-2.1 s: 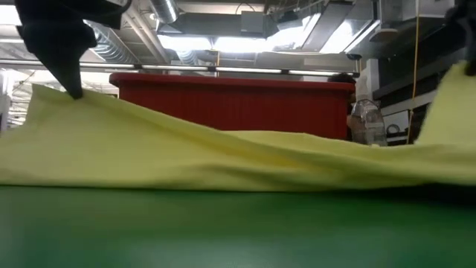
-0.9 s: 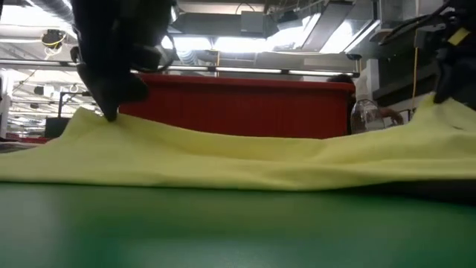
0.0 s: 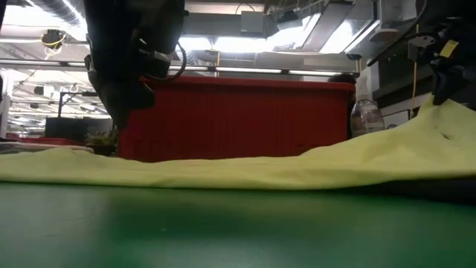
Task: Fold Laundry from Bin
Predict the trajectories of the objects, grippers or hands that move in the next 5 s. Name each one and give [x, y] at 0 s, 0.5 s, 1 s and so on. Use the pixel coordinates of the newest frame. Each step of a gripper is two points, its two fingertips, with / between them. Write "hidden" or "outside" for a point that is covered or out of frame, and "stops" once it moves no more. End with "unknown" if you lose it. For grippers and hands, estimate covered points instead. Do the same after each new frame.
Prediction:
yellow and black shirt: [271, 170] [271, 170] [275, 170] [279, 171] [283, 171] [281, 172] [278, 173] stops
left gripper: [120, 130]/[120, 128] [185, 132]/[181, 130] [275, 109]/[265, 113] [291, 152]/[283, 154] [298, 169]/[291, 170] [301, 169]/[293, 169] [317, 137]/[308, 139] [340, 86]/[331, 90] [363, 34]/[353, 41] [406, 64]/[392, 68] [423, 117]/[414, 119]
right gripper: [435, 105]/[440, 103] [443, 109]/[447, 106] [417, 89]/[422, 86] [424, 75]/[427, 73] [444, 50]/[447, 48] outside outside outside outside outside outside

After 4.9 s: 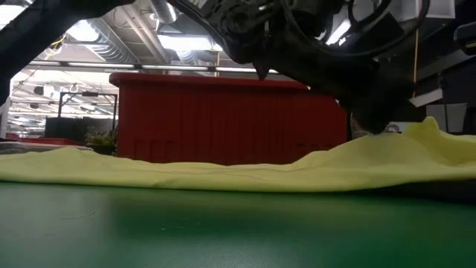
left gripper: [422, 118]/[414, 119] [425, 116]/[418, 121] [429, 115]/[422, 119] [433, 114]/[426, 118] [431, 116]/[424, 120] [427, 118]/[417, 125] [422, 121]/[410, 130] [432, 128]/[417, 130] [419, 134]/[409, 134] [367, 137]/[365, 137] [302, 143]/[304, 142]

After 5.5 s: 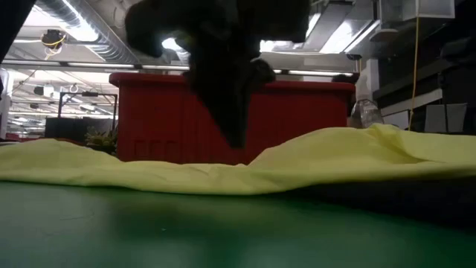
left gripper: [237, 148]/[242, 147] [243, 161]/[248, 159] [222, 190]/[229, 188] [313, 131]/[327, 123] [386, 91]/[408, 80] [393, 136]/[417, 122] [395, 156]/[419, 141] [406, 150]/[425, 139] [413, 147]/[428, 138] [403, 159]/[419, 148] [393, 170]/[409, 159]

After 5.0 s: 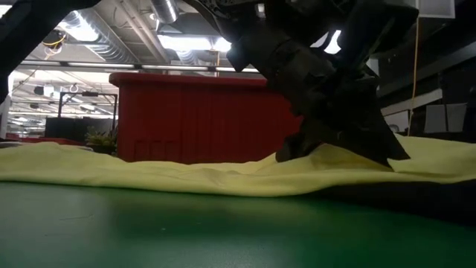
left gripper: [393, 170]/[409, 159] [393, 170]/[409, 159] [393, 170]/[409, 159] [393, 170]/[410, 159] [394, 170]/[410, 159] [394, 170]/[411, 159] [396, 167]/[411, 155] [399, 166]/[415, 152] [402, 167]/[422, 150] [381, 135]/[397, 114] [361, 112]/[375, 97]

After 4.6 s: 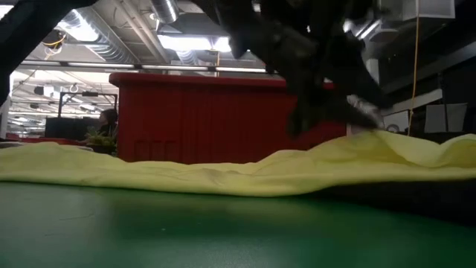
left gripper: [376, 127]/[391, 106] [357, 109]/[370, 95] [345, 123]/[354, 115] [360, 133]/[365, 128] [360, 139]/[365, 136] [346, 137]/[350, 133] [354, 133]/[358, 129] [366, 134]/[371, 131] [361, 139]/[366, 136] [350, 142]/[355, 139] [337, 147]/[342, 144]

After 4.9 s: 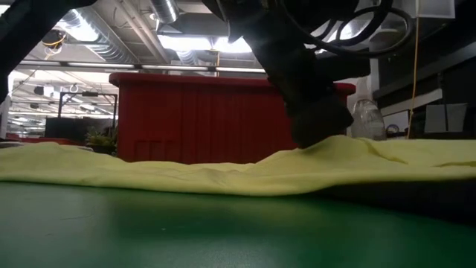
left gripper: [337, 147]/[342, 144] [337, 145]/[342, 142] [342, 145]/[347, 142] [369, 151]/[375, 147] [396, 157]/[402, 152] [385, 147]/[391, 142] [315, 113]/[320, 109] [245, 80]/[250, 77] [167, 72]/[171, 70] [80, 95]/[83, 92] [54, 143]/[59, 141]

